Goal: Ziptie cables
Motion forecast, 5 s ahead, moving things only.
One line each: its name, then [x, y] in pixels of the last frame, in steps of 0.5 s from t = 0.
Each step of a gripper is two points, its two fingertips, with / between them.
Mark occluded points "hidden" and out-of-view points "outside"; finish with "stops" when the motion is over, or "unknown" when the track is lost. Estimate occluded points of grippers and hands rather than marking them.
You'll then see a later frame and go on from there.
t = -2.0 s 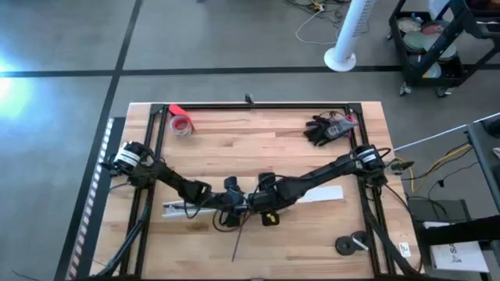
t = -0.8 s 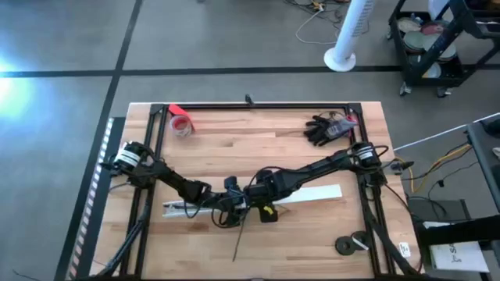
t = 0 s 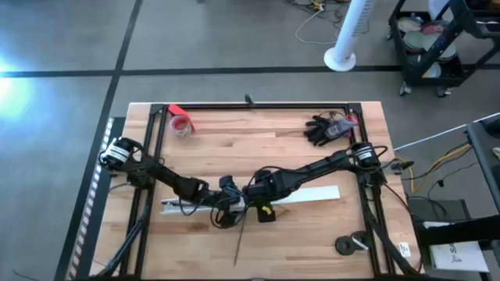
left gripper: [238, 209]/[237, 197] [234, 209]/[233, 196] [232, 208]/[230, 196] [231, 210]/[229, 197] [230, 210]/[230, 198] [231, 211]/[230, 197] [229, 213]/[228, 197] [223, 215]/[222, 197] stops

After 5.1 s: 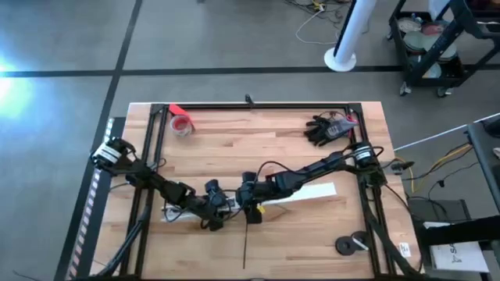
white channel cover: [283, 196] [279, 197] [274, 197] [272, 195] stops
left gripper: [223, 212]/[222, 200] [223, 212]/[221, 200] [223, 212]/[221, 200] [224, 211]/[223, 199] [224, 211]/[222, 198] [217, 212]/[215, 196] [211, 213]/[208, 196] [207, 214]/[205, 198] [204, 214]/[202, 201] stops
right gripper: [259, 207]/[256, 194] [255, 207]/[252, 194] [250, 208]/[248, 194] stops

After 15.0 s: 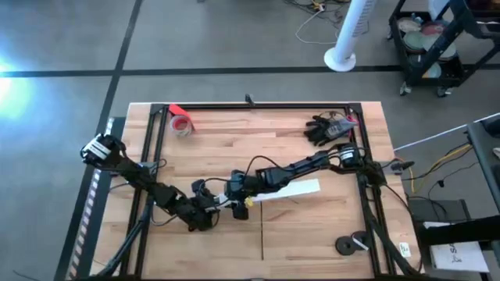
white cable channel base: [227, 201] [231, 198] [232, 199] [233, 200] [234, 201] [234, 201] [236, 202] stops
black zip tie: [262, 230] [266, 228] [266, 230] [265, 232] [265, 233] [266, 234] [269, 234] [272, 234] stops
left gripper: [214, 210]/[212, 197] [218, 208]/[216, 195] [217, 208]/[215, 195] [216, 209]/[214, 195] [215, 209]/[213, 195] [217, 210]/[215, 196] [218, 214]/[216, 196] [219, 219]/[216, 196] [216, 220]/[213, 197] stops

